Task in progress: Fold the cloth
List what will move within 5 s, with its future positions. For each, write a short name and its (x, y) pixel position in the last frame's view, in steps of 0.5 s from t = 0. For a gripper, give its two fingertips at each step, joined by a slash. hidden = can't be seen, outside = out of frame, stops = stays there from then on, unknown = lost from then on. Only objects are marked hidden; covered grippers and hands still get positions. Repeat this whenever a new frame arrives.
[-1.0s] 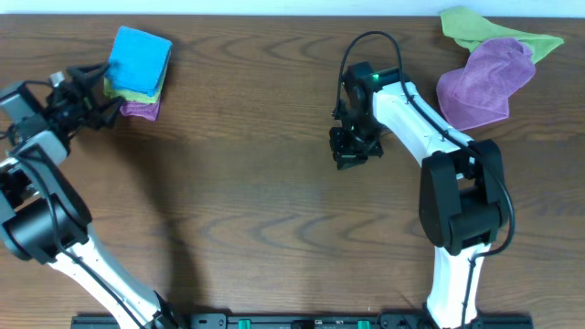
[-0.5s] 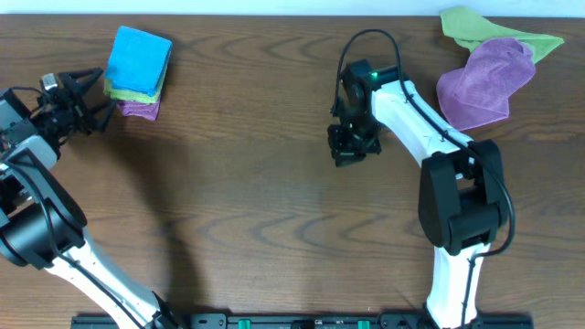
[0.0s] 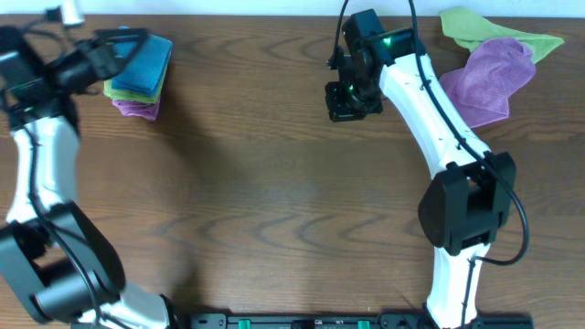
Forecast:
robot's left gripper: (150, 39)/(157, 38) (239, 58)/(274, 63) (179, 101)/(229, 103) (167, 174)/(223, 191) (171, 203)/(222, 214) (169, 203)/(221, 213) (130, 188)/(183, 185) (142, 205)/(188, 202) stops
robot's right gripper: (335, 118)/(335, 118) (355, 97)/(355, 97) (401, 108)/(401, 108) (431, 207)/(431, 207) (403, 249)/(455, 231) stops

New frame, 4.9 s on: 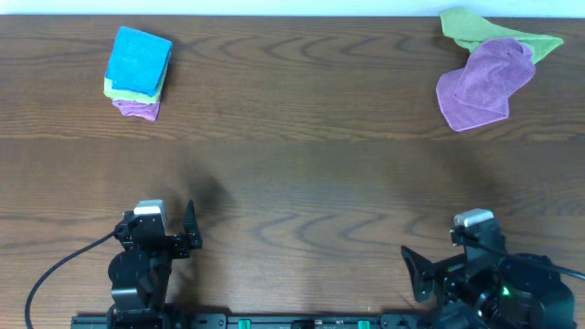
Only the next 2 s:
robot's right gripper: (403, 249)/(455, 231) (423, 223)/(479, 217) (409, 230)/(458, 228) (403, 233)/(450, 232) (403, 233)/(450, 232)

